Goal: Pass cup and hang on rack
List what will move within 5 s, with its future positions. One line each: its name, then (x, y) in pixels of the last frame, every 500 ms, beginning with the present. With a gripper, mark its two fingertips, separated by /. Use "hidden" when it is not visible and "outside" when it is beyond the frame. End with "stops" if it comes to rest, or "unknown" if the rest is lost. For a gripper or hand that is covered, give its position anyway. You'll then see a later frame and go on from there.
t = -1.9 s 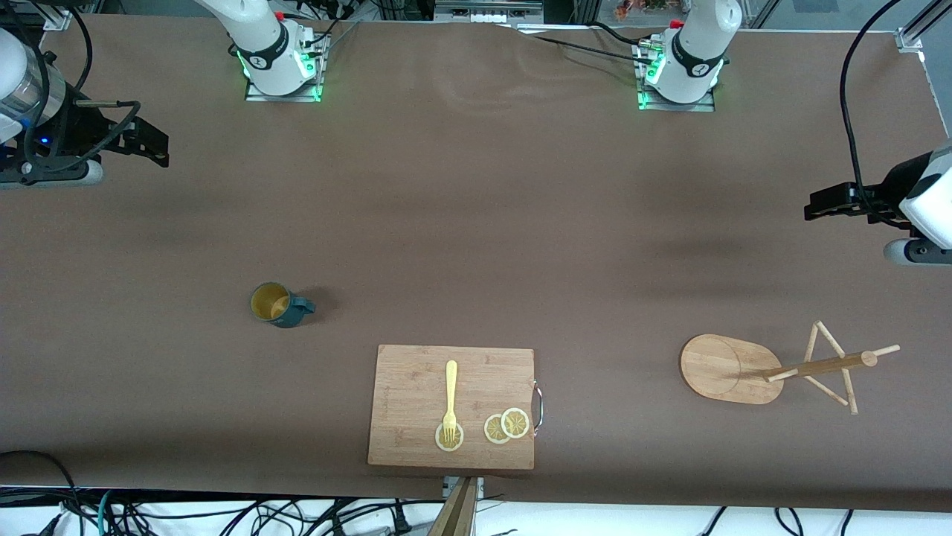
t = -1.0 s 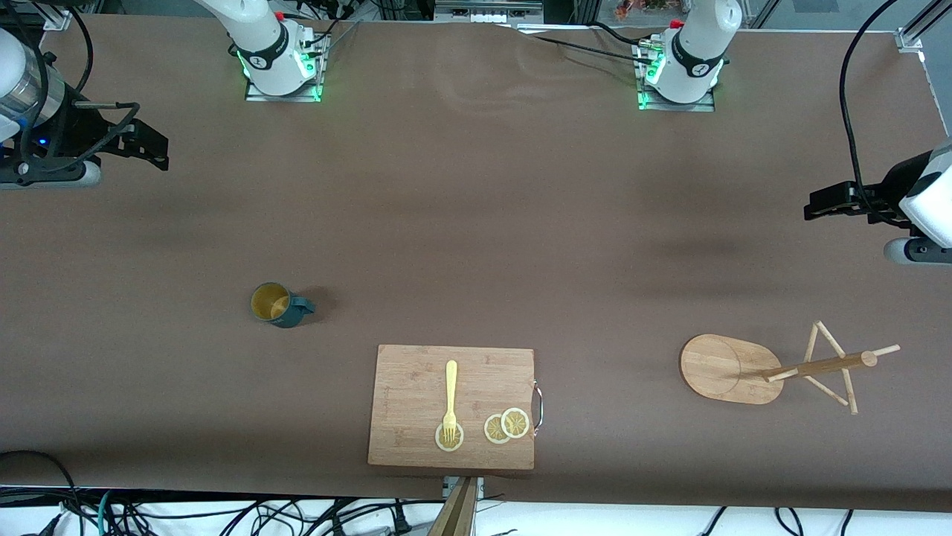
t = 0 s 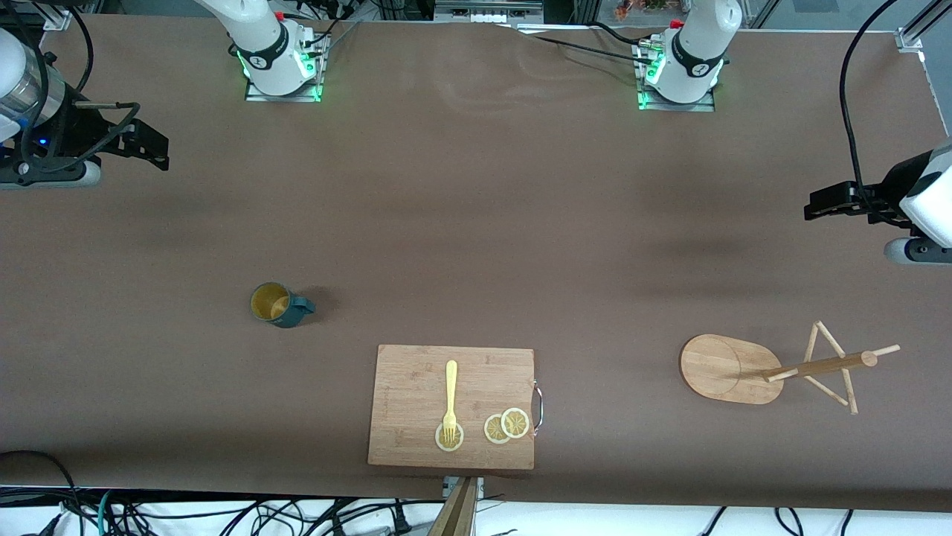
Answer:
teal mug with yellow interior: (278, 305) (278, 305) (278, 305) (278, 305) (278, 305) (278, 305) (278, 305) (278, 305) (283, 305) (311, 301) (394, 276)
robot's right gripper: (106, 169)/(167, 167) (106, 169)/(167, 167) (106, 169)/(167, 167) (110, 181)/(171, 179) (146, 206)/(201, 203) (191, 251)/(239, 247) (223, 282)/(265, 278) (235, 295)/(271, 292) (253, 305)/(271, 303) (278, 305)/(280, 304) (368, 282)/(370, 281)

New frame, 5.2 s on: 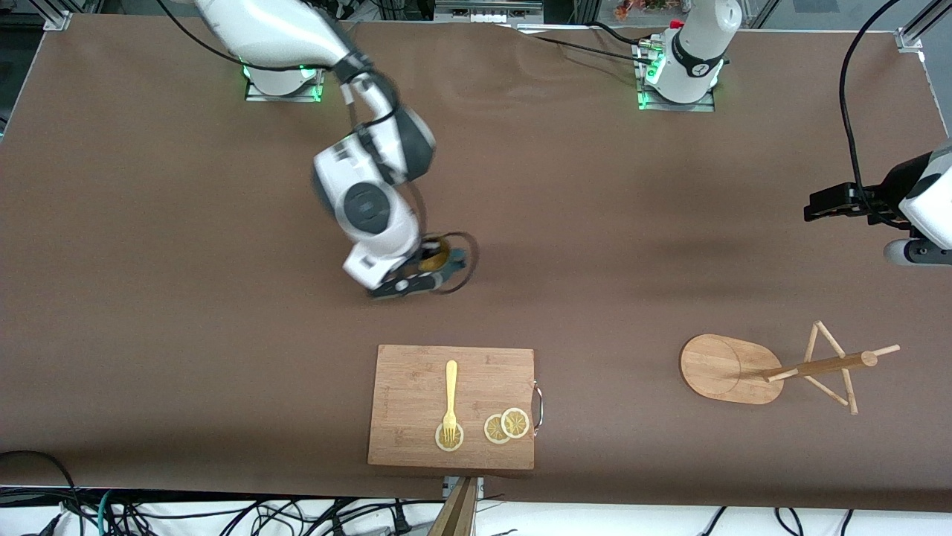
teal mug with yellow interior: (439, 259) (511, 213) (521, 207) stops
robot's left gripper: (807, 214)/(865, 217) (807, 214)/(865, 217) (806, 215)/(863, 218) (796, 216)/(853, 220) (768, 216)/(825, 223) (745, 201)/(796, 218) (703, 176)/(730, 215) (672, 194)/(680, 238) (642, 204)/(645, 246) (604, 203)/(607, 243) (572, 202)/(575, 239)
robot's right gripper: (418, 256)/(420, 256) (494, 212)/(496, 212) (500, 209)/(506, 208) (493, 201)/(512, 199) (357, 230)/(405, 231) (213, 219)/(267, 220) (143, 178)/(198, 175) (127, 187)/(185, 180) (130, 194)/(188, 187) (118, 199)/(177, 192) (122, 200)/(182, 193)

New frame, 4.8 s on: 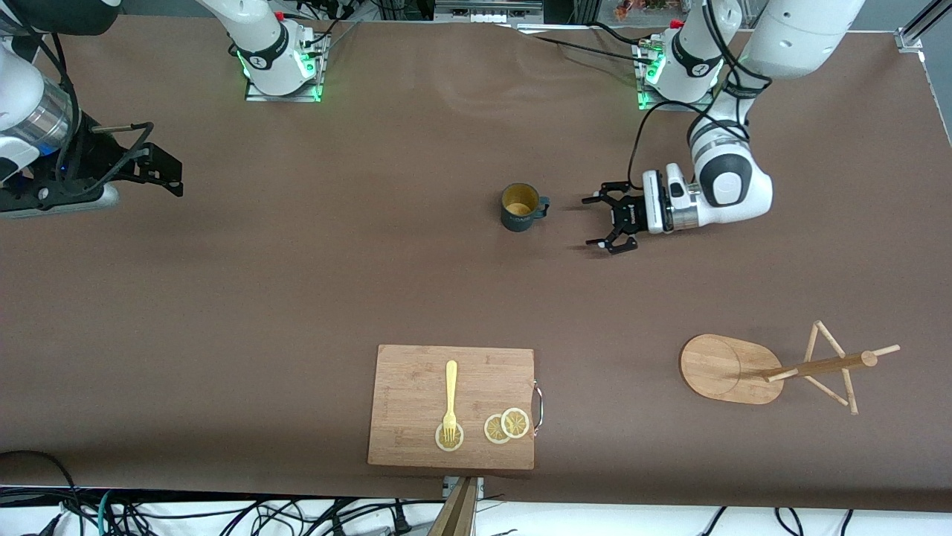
teal mug with yellow interior: (521, 207) (521, 207) (521, 207) (521, 207) (521, 207) (521, 207) (523, 210) (552, 214) (633, 211) (706, 221) (760, 249)
robot's left gripper: (583, 205)/(587, 243) (565, 199)/(568, 236) (557, 191)/(562, 227) (545, 189)/(551, 225) (538, 188)/(545, 223) (534, 202)/(537, 216) (535, 207)/(537, 215) (562, 207)/(564, 216) (629, 193)/(630, 202) (723, 195)/(721, 202) (767, 219)/(761, 222)
robot's right gripper: (121, 200)/(181, 193) (122, 200)/(182, 193) (123, 200)/(182, 193) (123, 200)/(182, 193) (128, 200)/(187, 192) (143, 199)/(203, 188) stops

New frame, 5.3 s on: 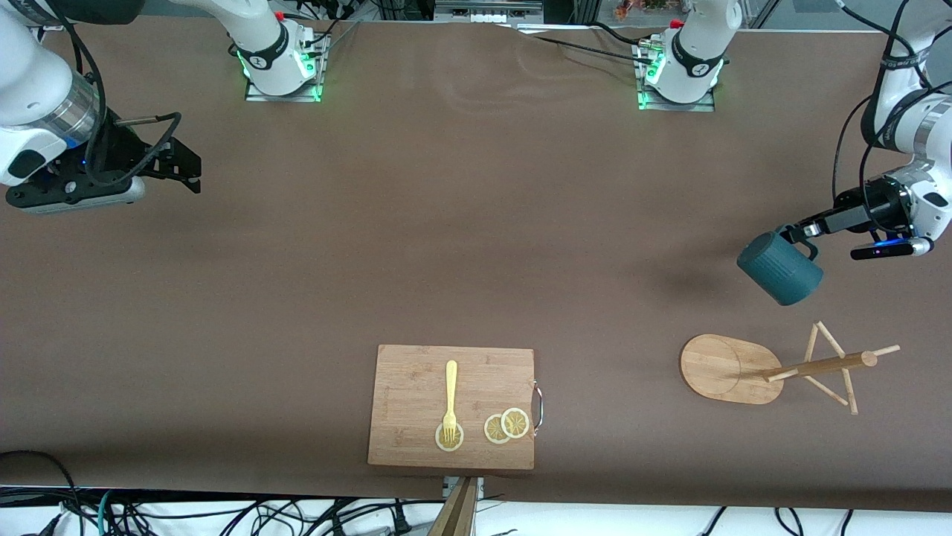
teal mug with yellow interior: (781, 266) (799, 286) (813, 304) (815, 317) (816, 329) stops
robot's left gripper: (789, 238)/(781, 240) (804, 261)/(794, 263) (824, 276)/(812, 277) (827, 291)/(814, 292) (821, 301)/(809, 302) (821, 302)/(802, 303) (829, 290)/(784, 294) (810, 242)/(779, 245) (810, 211)/(809, 216) (810, 213)/(835, 215) (807, 227)/(855, 230)

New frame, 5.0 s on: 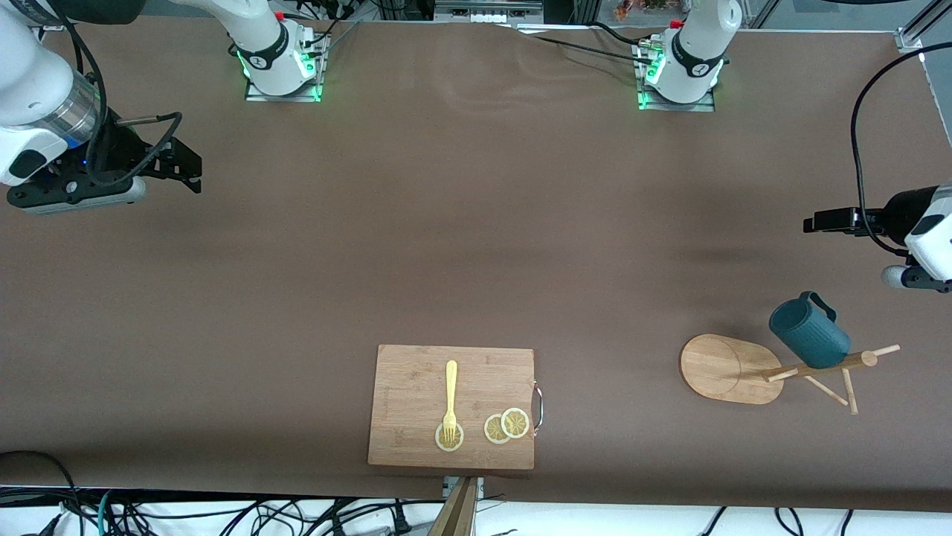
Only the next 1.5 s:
robot's left gripper: (807, 226)/(854, 229) (832, 219)/(891, 224) (826, 195)/(886, 195) (809, 186)/(868, 186)

